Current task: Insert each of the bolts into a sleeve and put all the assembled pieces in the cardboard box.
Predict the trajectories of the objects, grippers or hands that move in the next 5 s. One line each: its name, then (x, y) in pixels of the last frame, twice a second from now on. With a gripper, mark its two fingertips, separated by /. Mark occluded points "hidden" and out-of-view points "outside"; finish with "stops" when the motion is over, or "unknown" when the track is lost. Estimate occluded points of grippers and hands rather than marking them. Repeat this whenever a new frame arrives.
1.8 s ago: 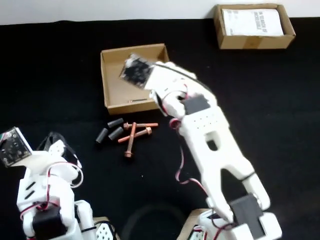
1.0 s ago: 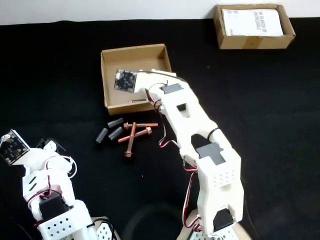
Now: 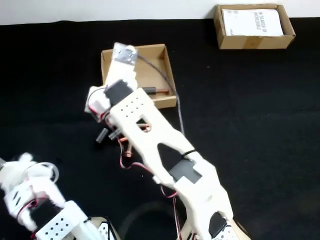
black sleeve: (102, 136) hidden hidden hidden hidden (202, 21) hidden hidden (260, 146) (263, 147) (264, 142)
left gripper: (18, 157)/(22, 155) outside outside outside (10, 171)/(13, 168) (36, 150)/(40, 148) (68, 137)/(75, 137) (98, 132)/(111, 134) (119, 139)/(137, 145) (123, 135)/(140, 142) (116, 138)/(127, 147)
right gripper: (101, 116)/(116, 120) (98, 128)/(110, 133) (97, 125)/(107, 130) (97, 113)/(107, 116) (120, 78)/(129, 79) (183, 29)/(195, 30) (223, 71)/(234, 73) (251, 126)/(261, 129) (254, 143)/(265, 145) (257, 143)/(269, 145) (258, 138)/(270, 140)

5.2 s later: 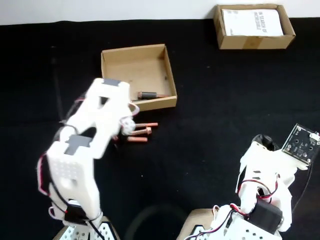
black sleeve: (264, 142) (255, 139) (247, 142) (247, 142) (247, 142) (247, 142) (247, 142) (247, 142) (247, 142) (244, 141) (237, 149)
copper bolt: (130, 139) (122, 136) (122, 136) (122, 136) (122, 136) (122, 135) (122, 135) (120, 137) (114, 141) (112, 142) (122, 116)
left gripper: (106, 138)/(117, 144) (98, 130)/(106, 136) (104, 123)/(114, 127) (106, 124)/(126, 129) (104, 127)/(129, 134) (100, 131)/(123, 137) (102, 126)/(126, 132) (103, 131)/(126, 136) (107, 135)/(118, 137) (108, 136)/(115, 137) (117, 109)/(124, 110)
right gripper: (258, 137)/(270, 140) (249, 134)/(261, 136) (242, 138)/(253, 139) (242, 138)/(253, 139) (242, 138)/(253, 139) (242, 138)/(253, 139) (242, 138)/(253, 139) (242, 138)/(253, 139) (242, 138)/(253, 139) (238, 137)/(250, 138) (231, 146)/(242, 147)

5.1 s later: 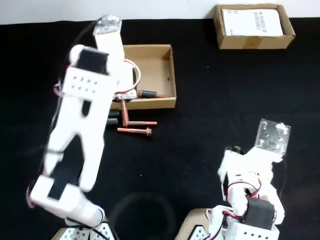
black sleeve: (235, 151) (194, 160) (179, 134) (176, 133) (174, 129) (171, 129) (171, 129) (171, 129) (172, 129) (175, 128) (178, 127)
copper bolt: (124, 110) (118, 121) (125, 119) (148, 110) (156, 112) (158, 110) (162, 110) (167, 109) (170, 111) (174, 117) (178, 123)
left gripper: (119, 103)/(126, 103) (114, 122)/(121, 124) (120, 120)/(129, 122) (143, 109)/(154, 113) (150, 111)/(161, 115) (153, 108)/(164, 112) (157, 108)/(168, 112) (161, 108)/(172, 112) (161, 111)/(173, 115) (155, 119)/(171, 125) (150, 128)/(170, 135)
right gripper: (229, 149)/(241, 149) (187, 160)/(198, 157) (173, 134)/(185, 130) (169, 132)/(181, 129) (167, 127)/(179, 124) (165, 127)/(177, 124) (165, 127)/(177, 124) (165, 127)/(177, 124) (166, 127)/(178, 123) (168, 126)/(181, 123) (171, 125)/(185, 122)

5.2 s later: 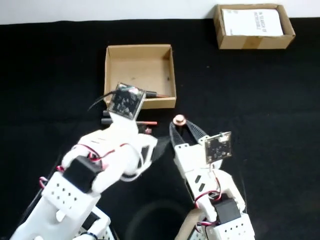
black sleeve: (179, 127) (185, 103) (190, 80) hidden (157, 75) (155, 86) (154, 93) stops
copper bolt: (179, 125) (184, 102) (190, 79) hidden hidden (157, 94) stops
black sleeve: (110, 121) (110, 121) (110, 121) (110, 121) (110, 121) hidden hidden hidden hidden (66, 124) (65, 125)
left gripper: (147, 131)/(169, 139) (110, 128)/(123, 132) (72, 125)/(77, 125) (65, 126)/(69, 126) (64, 126)/(69, 126) (56, 133)/(60, 133) (44, 142)/(49, 142) (36, 148)/(40, 147) (28, 154)/(32, 152) stops
right gripper: (172, 125)/(186, 122) (178, 103)/(191, 99) (183, 81)/(195, 76) (163, 83)/(171, 76) (154, 86)/(159, 73) (128, 111)/(136, 98) (110, 125)/(119, 115) (108, 122)/(116, 112) (106, 119)/(113, 109) (102, 109)/(109, 102) (103, 98)/(110, 91)

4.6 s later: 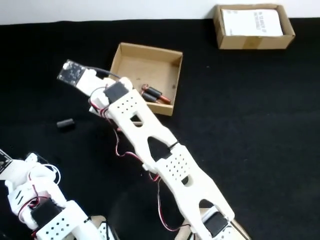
black sleeve: hidden hidden (151, 38) hidden (307, 130) hidden hidden hidden hidden (216, 142) (181, 146)
copper bolt: (135, 131) (135, 131) (135, 131) (135, 131) (135, 131) (135, 131) (135, 131) (136, 129) (143, 121) (150, 113) (139, 124)
left gripper: (28, 154)/(32, 152) (32, 154)/(36, 152) (63, 149)/(68, 149) (94, 136)/(101, 138) (113, 128)/(118, 137) (135, 128)/(133, 144) (144, 125)/(142, 140) (146, 125)/(145, 135) (150, 114)/(152, 122) (154, 103)/(160, 109) (135, 124)/(143, 128)
right gripper: (102, 107)/(108, 100) (114, 84)/(122, 77) (196, 42)/(207, 39) (283, 77)/(296, 79) (300, 125)/(313, 130) outside outside outside outside (209, 139)/(222, 137) (174, 146)/(186, 143)

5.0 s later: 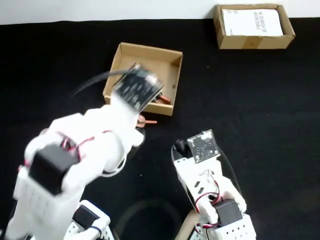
black sleeve: (181, 146) (178, 131) (173, 121) (173, 121) (175, 120) (180, 120) (185, 120) (187, 106) (174, 80) hidden hidden
copper bolt: (139, 124) (159, 106) (163, 87) (168, 89) (173, 94) (178, 104) (184, 114) (187, 104) (174, 78) hidden hidden
left gripper: (135, 124)/(143, 128) (154, 103)/(165, 108) (158, 85)/(170, 88) (162, 86)/(175, 90) (162, 92)/(174, 96) (155, 106)/(164, 110) (148, 120)/(154, 124) (115, 119)/(121, 122) (88, 118)/(93, 119) (82, 125)/(86, 125) (82, 132)/(87, 132)
right gripper: (174, 146)/(186, 143) (171, 130)/(183, 127) (166, 121)/(178, 116) (167, 121)/(179, 116) (169, 120)/(181, 116) (173, 119)/(186, 116) (177, 118)/(191, 115) (179, 103)/(193, 102) (168, 80)/(180, 75) (156, 80)/(163, 73) (154, 83)/(159, 73)

